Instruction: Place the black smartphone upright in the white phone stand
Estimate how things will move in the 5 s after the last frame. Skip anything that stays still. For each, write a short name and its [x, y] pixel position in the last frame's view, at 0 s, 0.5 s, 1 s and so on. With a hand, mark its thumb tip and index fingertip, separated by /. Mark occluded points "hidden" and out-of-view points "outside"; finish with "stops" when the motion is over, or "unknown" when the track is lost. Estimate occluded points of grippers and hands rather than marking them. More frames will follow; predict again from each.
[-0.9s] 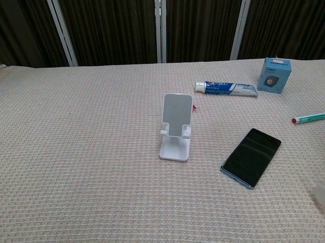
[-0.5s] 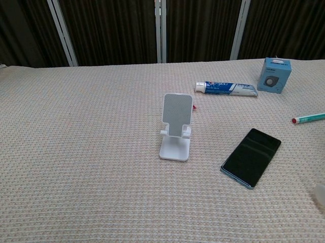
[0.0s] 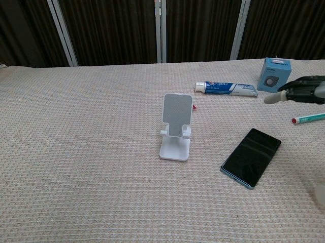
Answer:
black smartphone: [251, 158] [251, 158] [251, 158] [252, 153] [248, 125] [209, 74] [180, 66] [175, 81] [181, 89] [182, 96] [182, 97]
silver five-fingered robot hand: [324, 139]/[266, 101] [285, 173]/[228, 142] [273, 172]/[221, 149] [269, 167]/[227, 149] [261, 138]/[222, 124] [224, 89]/[185, 86] [196, 86]/[158, 87] [192, 103]/[155, 104] [196, 112]/[161, 112] [196, 117]/[162, 117] [198, 116]/[162, 114]

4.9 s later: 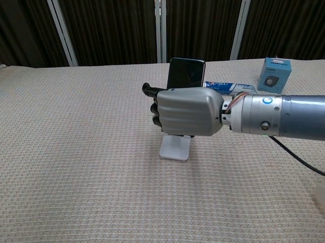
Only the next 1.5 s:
silver five-fingered robot hand: [196, 119]/[162, 119] [207, 101]/[165, 95] [238, 79]/[196, 64] [324, 48]/[316, 14]

